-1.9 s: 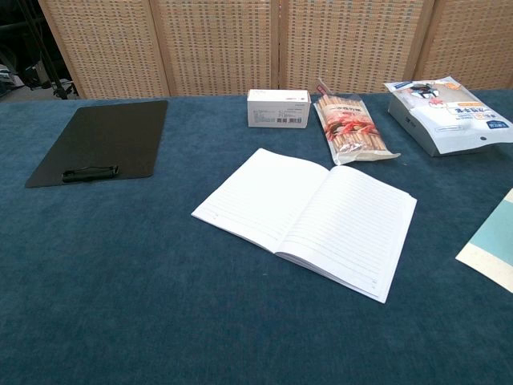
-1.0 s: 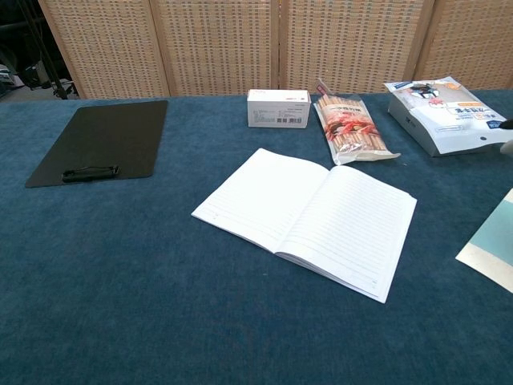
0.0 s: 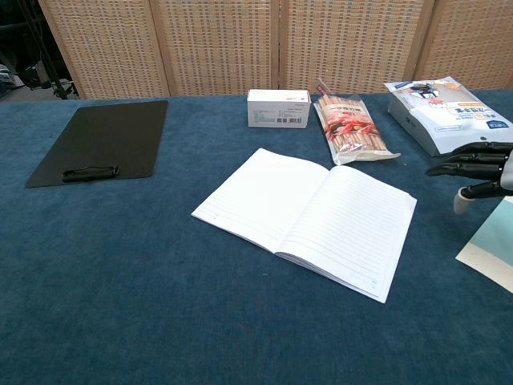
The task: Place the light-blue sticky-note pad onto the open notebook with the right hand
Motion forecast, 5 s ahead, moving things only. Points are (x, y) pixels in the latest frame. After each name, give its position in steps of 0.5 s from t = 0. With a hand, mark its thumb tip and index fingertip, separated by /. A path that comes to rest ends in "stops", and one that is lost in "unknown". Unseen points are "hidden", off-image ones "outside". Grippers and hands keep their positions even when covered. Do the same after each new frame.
light-blue and cream paper pad: (511, 233) (511, 233) (511, 233) (511, 233) (511, 233) (510, 231) (498, 195) (431, 138) (339, 141) (284, 194) (275, 189)
five-fingered robot hand: (511, 229)/(459, 212) (511, 231)/(476, 212) (511, 237)/(483, 217) (511, 242)/(477, 222) (511, 246)/(475, 226) (511, 247)/(478, 228) (511, 216)/(467, 192) (450, 161)/(400, 135) (358, 158)/(311, 138) (307, 204)/(259, 190) (298, 199)/(253, 184)

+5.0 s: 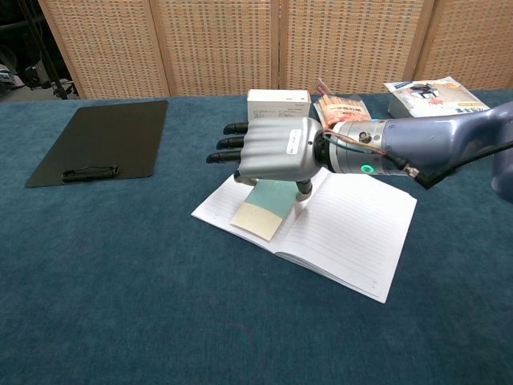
light-blue and cream paper pad: (275, 189) (277, 192) (279, 194) (281, 195) (281, 196) (281, 196) (281, 196) (281, 197) (274, 204) (284, 199) (283, 199)
five-fingered robot hand: (298, 199)/(253, 184) (302, 199)/(255, 188) (304, 201)/(252, 187) (297, 199)/(236, 178) (298, 153)/(248, 143) (323, 161)/(279, 158) (318, 183)/(279, 182) (316, 192)/(277, 191) (310, 199)/(272, 197) (319, 194)/(280, 194) (319, 195)/(281, 194)

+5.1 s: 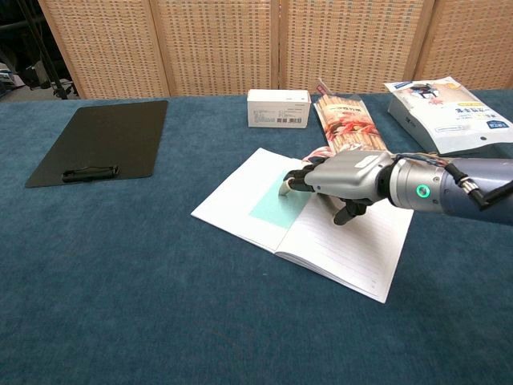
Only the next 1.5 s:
five-fingered robot hand: (319, 195)/(281, 194) (317, 192)/(279, 191) (316, 162)/(272, 154) (407, 148)/(370, 81)

